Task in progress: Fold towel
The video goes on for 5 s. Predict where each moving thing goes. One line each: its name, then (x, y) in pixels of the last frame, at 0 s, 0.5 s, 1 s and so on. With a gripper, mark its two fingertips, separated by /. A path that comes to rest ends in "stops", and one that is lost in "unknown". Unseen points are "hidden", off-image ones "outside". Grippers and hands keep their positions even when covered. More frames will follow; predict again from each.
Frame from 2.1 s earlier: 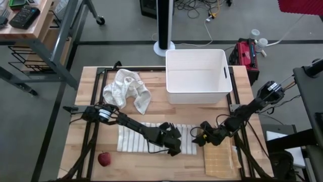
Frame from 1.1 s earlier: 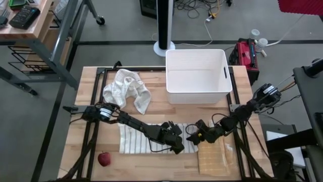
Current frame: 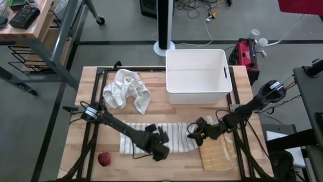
robot's left gripper: (159, 140)/(160, 143) (149, 144)/(150, 147) (147, 144)/(148, 147) (159, 142)/(160, 144) (155, 142)/(155, 142) (144, 141)/(144, 141) (148, 144)/(148, 144) (160, 141)/(160, 141) (155, 138)/(155, 138) (142, 133)/(142, 133) (140, 133)/(140, 133)
robot's right gripper: (187, 136)/(187, 136) (182, 133)/(182, 133) (181, 133)/(181, 133) (178, 134)/(178, 134) (177, 133)/(177, 133) (177, 133)/(177, 133) (176, 133)/(176, 133) (173, 133)/(173, 133) (166, 136)/(166, 136) (159, 138)/(159, 138) (157, 136)/(157, 136)

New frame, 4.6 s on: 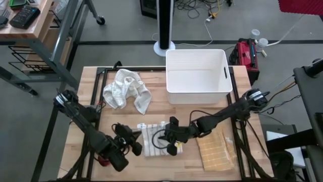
robot's left gripper: (141, 131)/(141, 131) (138, 137)/(138, 137) (139, 144)/(139, 144) (142, 144)/(142, 144) (143, 144)/(143, 144) (139, 147)/(139, 147) (143, 149)/(143, 149) (141, 147)/(141, 147) (141, 149)/(141, 149) (144, 150)/(144, 150) (144, 149)/(144, 149)
robot's right gripper: (159, 137)/(159, 137) (157, 137)/(157, 137) (152, 140)/(152, 140) (148, 140)/(148, 140) (147, 142)/(148, 138) (151, 142)/(152, 135) (155, 143)/(156, 137) (154, 149)/(153, 143) (172, 146)/(170, 141) (171, 134)/(170, 128) (172, 130)/(170, 125)

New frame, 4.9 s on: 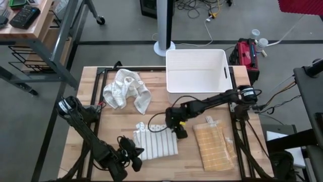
white striped towel: (156, 142) (156, 142) (156, 142) (157, 140) (159, 138) (160, 137) (161, 136) stops
robot's left gripper: (144, 149)/(144, 149) (144, 148)/(144, 148) (145, 148)/(145, 148) (144, 147)/(144, 147) (144, 146)/(144, 146) (143, 135)/(143, 135) (143, 127)/(146, 129) (140, 128)/(143, 129) (147, 127)/(147, 127) (144, 128)/(145, 129) (139, 133)/(141, 134)
robot's right gripper: (172, 131)/(170, 126) (171, 130)/(169, 126) (170, 128)/(170, 128) (170, 125)/(170, 125) (171, 122)/(171, 122) (176, 119)/(176, 116) (179, 123)/(179, 117) (179, 126)/(179, 120) (181, 126)/(182, 121) (184, 128)/(184, 123) (184, 130)/(184, 125)

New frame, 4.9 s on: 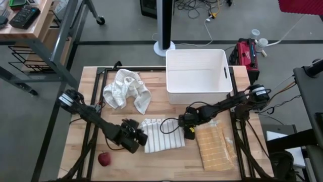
robot's left gripper: (141, 130)/(143, 132) (139, 131)/(141, 132) (143, 128)/(145, 129) (138, 133)/(140, 134) (140, 127)/(142, 128) (138, 131)/(140, 132) (141, 144)/(142, 146) (139, 149)/(140, 150) (140, 139)/(142, 140) (141, 148)/(143, 149) (147, 149)/(149, 149)
robot's right gripper: (184, 129)/(184, 124) (183, 130)/(184, 125) (181, 131)/(182, 127) (185, 130)/(185, 127) (183, 139)/(183, 137) (183, 139)/(183, 138) (184, 131)/(184, 130) (181, 118)/(181, 117) (183, 131)/(183, 130) (184, 134)/(183, 134) (178, 133)/(178, 129)

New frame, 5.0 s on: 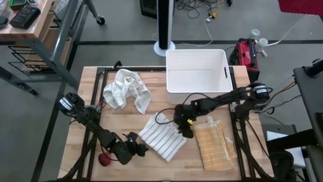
robot's left gripper: (147, 149)/(149, 149) (149, 147)/(152, 146) (152, 147)/(156, 146) (156, 141)/(159, 141) (160, 139)/(160, 139) (151, 144)/(151, 144) (148, 142)/(148, 142) (149, 141)/(149, 141) (150, 140)/(150, 140) (151, 139)/(151, 139) (152, 136)/(152, 136)
robot's right gripper: (178, 133)/(178, 129) (178, 134)/(176, 128) (178, 134)/(177, 127) (177, 131)/(176, 125) (175, 134)/(174, 128) (176, 133)/(175, 126) (173, 133)/(172, 127) (171, 136)/(171, 130) (167, 136)/(168, 131) (167, 134)/(167, 134) (171, 133)/(171, 133)

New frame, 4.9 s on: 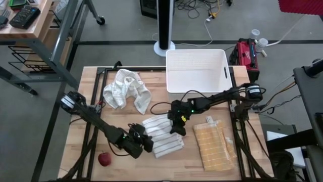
white striped towel: (163, 135) (165, 135) (170, 133) (175, 132) (177, 131) (174, 132) (170, 131) (165, 131) stops
yellow checked towel: (216, 147) (216, 147) (216, 147) (216, 147) (216, 149) (217, 152) stops
robot's left gripper: (152, 137)/(152, 137) (154, 134)/(154, 134) (153, 136)/(155, 136) (153, 129)/(156, 131) (157, 131)/(159, 132) (158, 132)/(159, 133) (163, 149)/(164, 151) (146, 129)/(146, 130) (155, 133)/(155, 133) (156, 132)/(156, 132) (158, 133)/(158, 133)
robot's right gripper: (171, 133)/(171, 133) (173, 134)/(173, 134) (181, 133)/(181, 133) (188, 125)/(188, 120) (194, 127)/(194, 122) (185, 144)/(184, 142) (190, 130)/(190, 129) (183, 127)/(183, 126) (178, 131)/(178, 130) (174, 137)/(172, 131) (168, 134)/(167, 126)

